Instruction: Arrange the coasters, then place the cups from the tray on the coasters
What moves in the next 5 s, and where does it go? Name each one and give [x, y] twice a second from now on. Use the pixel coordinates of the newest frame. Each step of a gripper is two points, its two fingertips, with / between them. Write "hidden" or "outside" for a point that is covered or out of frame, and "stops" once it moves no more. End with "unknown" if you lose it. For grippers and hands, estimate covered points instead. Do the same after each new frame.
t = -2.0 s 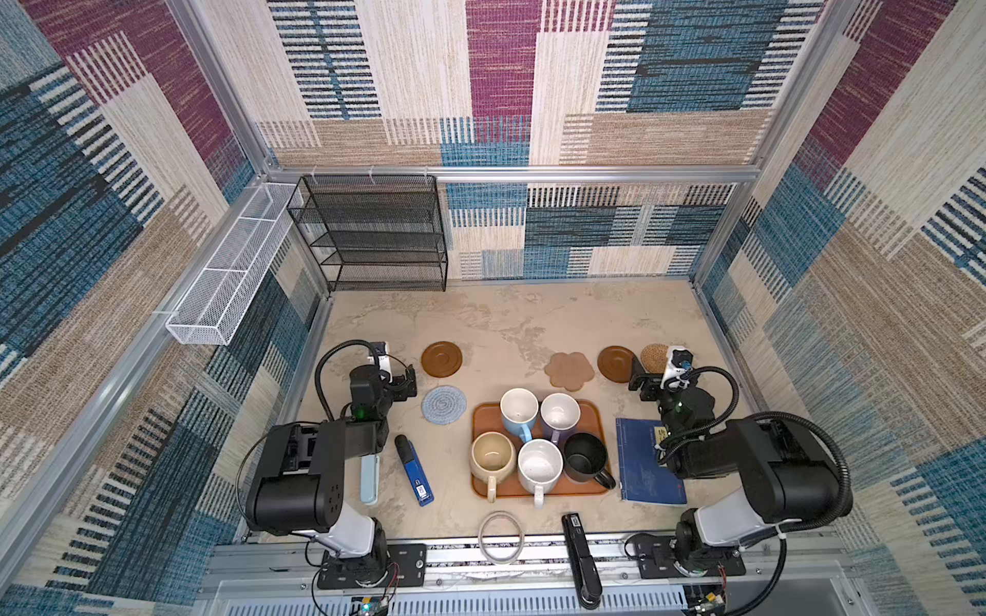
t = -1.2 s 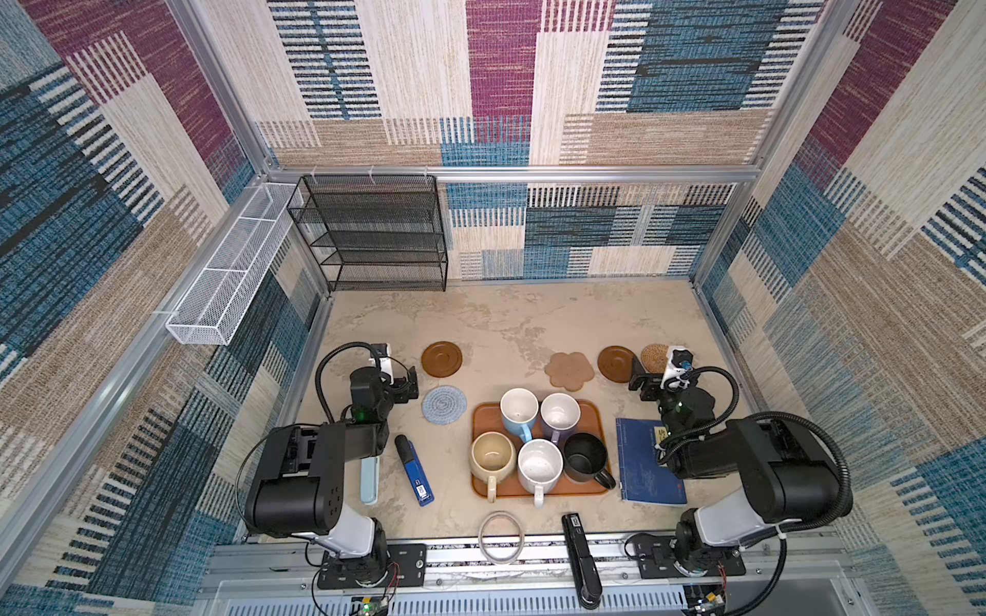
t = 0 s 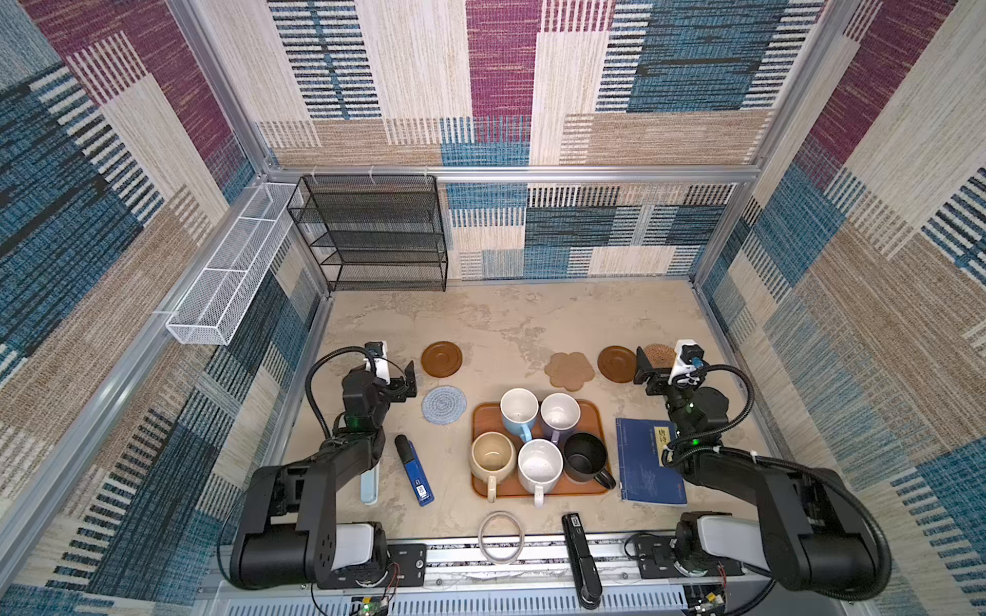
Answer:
light blue woven coaster: [444, 405] [444, 405] [444, 405] [444, 405] [444, 405] [444, 405] [444, 405] [444, 405] [444, 405] [449, 395] [465, 377]
robot's left gripper: [373, 363]/[412, 364] [364, 351]/[401, 342] [392, 354]/[421, 337] [410, 377]/[438, 365] [417, 375]/[440, 366] [419, 367]/[436, 361] [418, 355]/[434, 350] [414, 346]/[434, 339] [429, 386]/[453, 381] [447, 406]/[467, 403] [473, 387]/[490, 384]
robot's right gripper: [639, 348]/[681, 347] [660, 329]/[699, 337] [642, 335]/[674, 342] [589, 333]/[620, 332] [525, 359]/[552, 345] [512, 366]/[538, 350] [515, 364]/[542, 349] [518, 362]/[547, 346] [521, 363]/[551, 347] stops

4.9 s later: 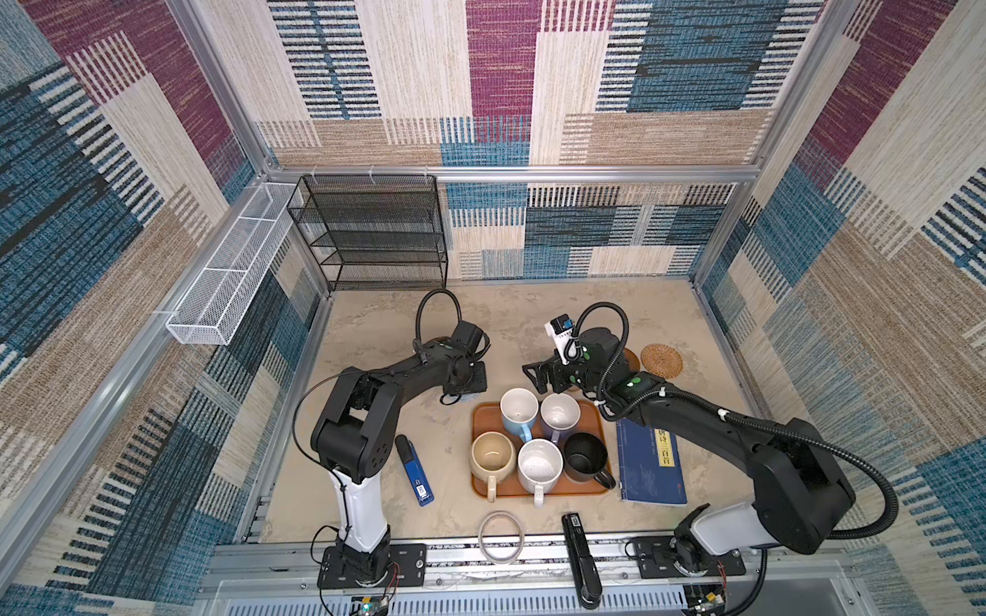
light blue woven coaster: [462, 380] [476, 364] [481, 354] stops
paw-shaped cork coaster: [569, 370] [569, 370] [569, 370] [569, 370] [569, 370] [569, 370] [569, 370] [566, 368] [558, 361] [547, 352] [543, 352]
robot's left gripper: [467, 390]/[484, 387] [485, 366]/[502, 364] [481, 358]/[497, 355] [479, 350]/[501, 347] [464, 346]/[500, 340] [470, 370]/[505, 366] [477, 368]/[513, 365] [475, 373]/[511, 370] [469, 374]/[506, 370] stops
robot's right gripper: [523, 369]/[553, 353] [526, 369]/[558, 354] [528, 369]/[560, 353] [530, 366]/[563, 351] [550, 356]/[586, 345] [569, 337]/[604, 337] [567, 358]/[594, 359] [569, 371]/[595, 371] [559, 361]/[581, 360] [549, 352]/[569, 351] [548, 351]/[569, 350]

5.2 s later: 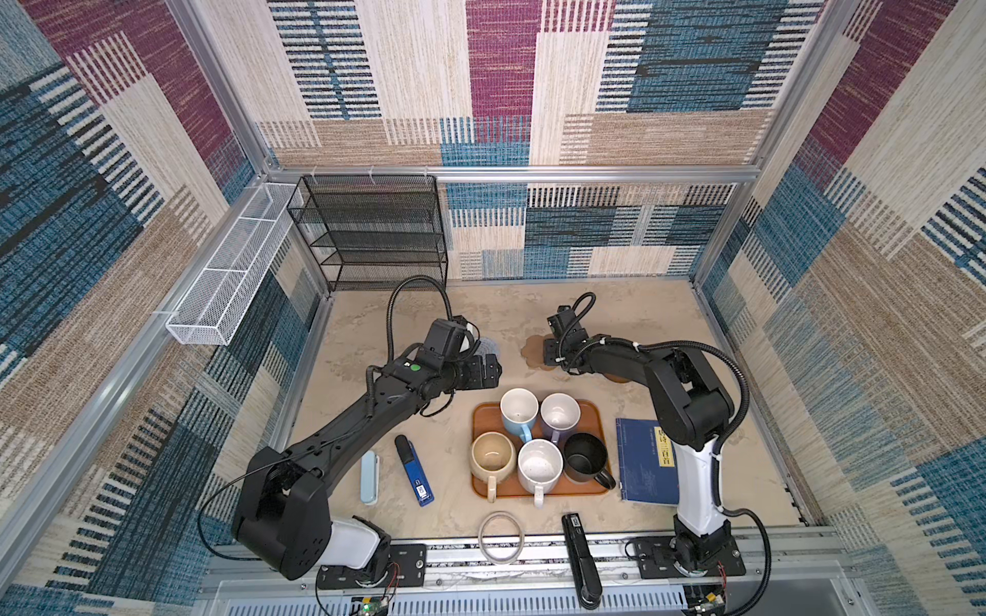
round brown wooden coaster: [618, 363] [618, 363] [618, 363] [618, 363] [618, 363] [618, 363] [610, 360] [598, 353] [593, 349] stops
robot's left gripper: [464, 374]/[502, 370] [466, 372]/[503, 368] [468, 361]/[504, 358] [501, 362]/[537, 362] [515, 359]/[551, 360] [511, 359]/[548, 361] [505, 361]/[542, 364] [499, 362]/[536, 364] [497, 362]/[534, 364] [494, 359]/[532, 361] [487, 335]/[527, 339]
robot's right gripper: [547, 352]/[569, 351] [545, 335]/[576, 335] [574, 342]/[613, 344] [598, 356]/[632, 364] [596, 357]/[625, 365] [595, 358]/[618, 363] [585, 351]/[603, 354] [574, 343]/[591, 346] [569, 342]/[586, 345] [572, 332]/[590, 335] [593, 317]/[630, 322]

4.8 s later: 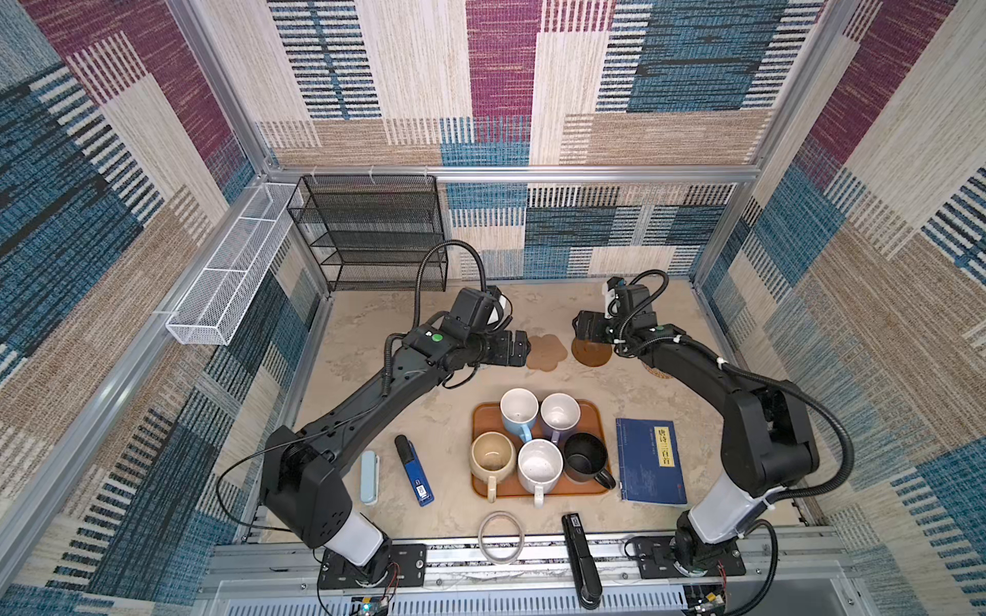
tan rattan coaster: [661, 360] [661, 360] [661, 360] [661, 360] [651, 343] [643, 345] [638, 349] stops
robot's left gripper: [490, 345]/[530, 348] [496, 344]/[534, 347] [537, 343]/[570, 343] [548, 340]/[580, 339] [544, 348]/[577, 347] [534, 350]/[568, 352] [529, 352]/[563, 354] [523, 351]/[558, 353] [495, 360]/[532, 363] [451, 390]/[492, 391] [458, 416]/[493, 417]
robot's right gripper: [574, 322]/[607, 326] [618, 321]/[658, 328] [648, 338]/[681, 352] [655, 350]/[672, 359] [642, 343]/[656, 348] [631, 343]/[645, 348] [626, 347]/[640, 351] [621, 343]/[646, 351] [614, 328]/[649, 336] [586, 342]/[616, 337] [562, 364]/[592, 353]

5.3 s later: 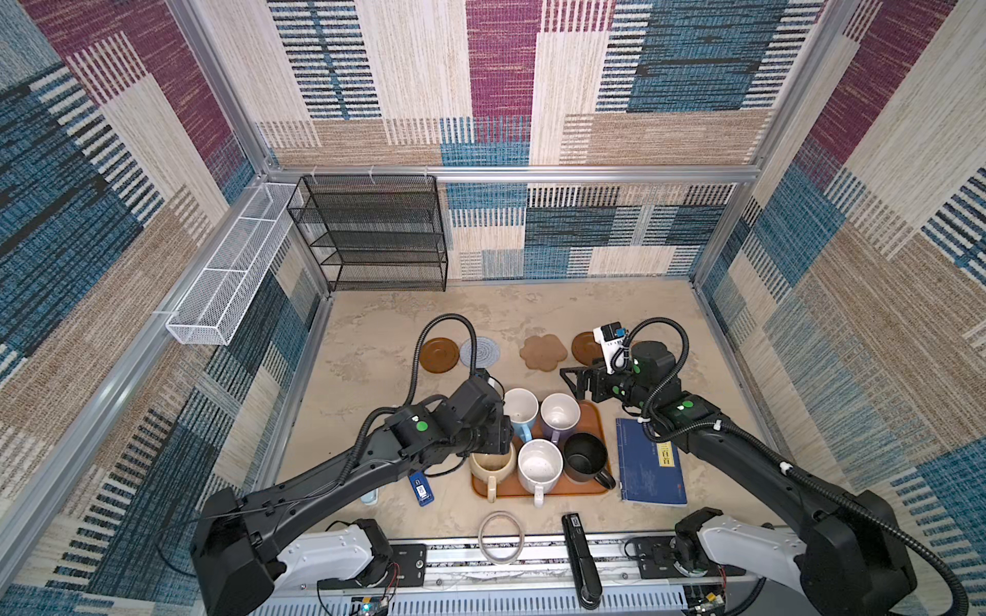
robot's left gripper: [484, 431]/[513, 433] [510, 428]/[534, 427] [516, 426]/[537, 425] [514, 428]/[532, 427] [516, 428]/[532, 428] [517, 429]/[528, 429] [518, 429]/[524, 429] [514, 429]/[521, 429] [511, 419]/[518, 419] [493, 392]/[500, 393] [463, 359]/[470, 360]
robot's right gripper: [560, 372]/[591, 362] [557, 394]/[580, 386] [559, 395]/[580, 387] [561, 392]/[584, 385] [561, 392]/[585, 385] [562, 392]/[585, 385] [563, 392]/[586, 385] [563, 391]/[587, 384] [558, 394]/[580, 384] [559, 383]/[579, 374] [543, 369]/[563, 362]

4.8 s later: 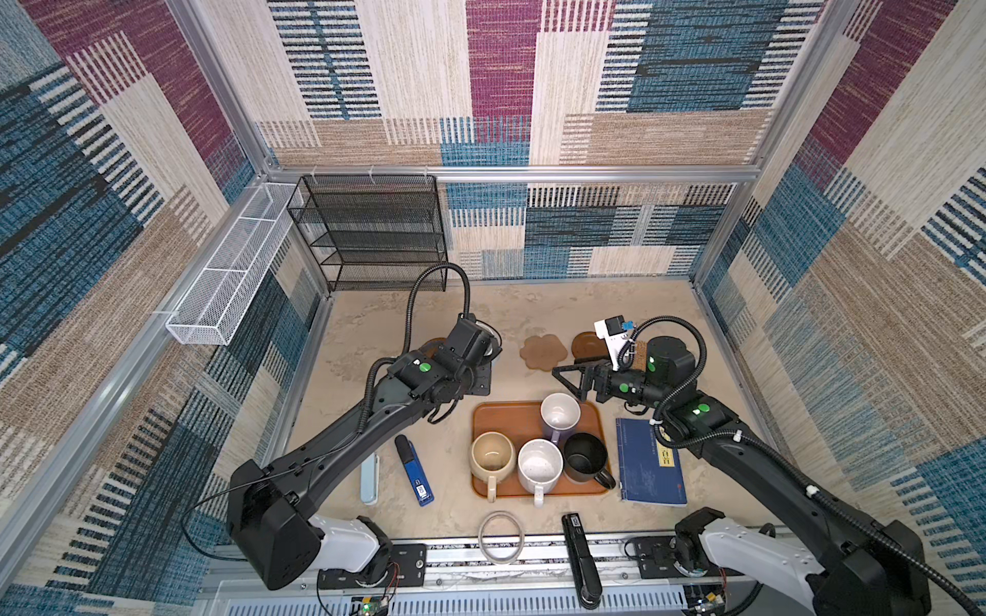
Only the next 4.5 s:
robot's left gripper: [472, 372]/[479, 373] [452, 354]/[459, 355] [443, 348]/[449, 349] [436, 350]/[442, 351] [433, 354]/[438, 355] [431, 356]/[436, 356] stops
robot's right gripper: [553, 372]/[573, 364] [528, 356]/[548, 351] [505, 355]/[526, 350] [501, 359]/[522, 355] [496, 361]/[515, 356] [492, 362]/[513, 357] [493, 362]/[515, 358] stops

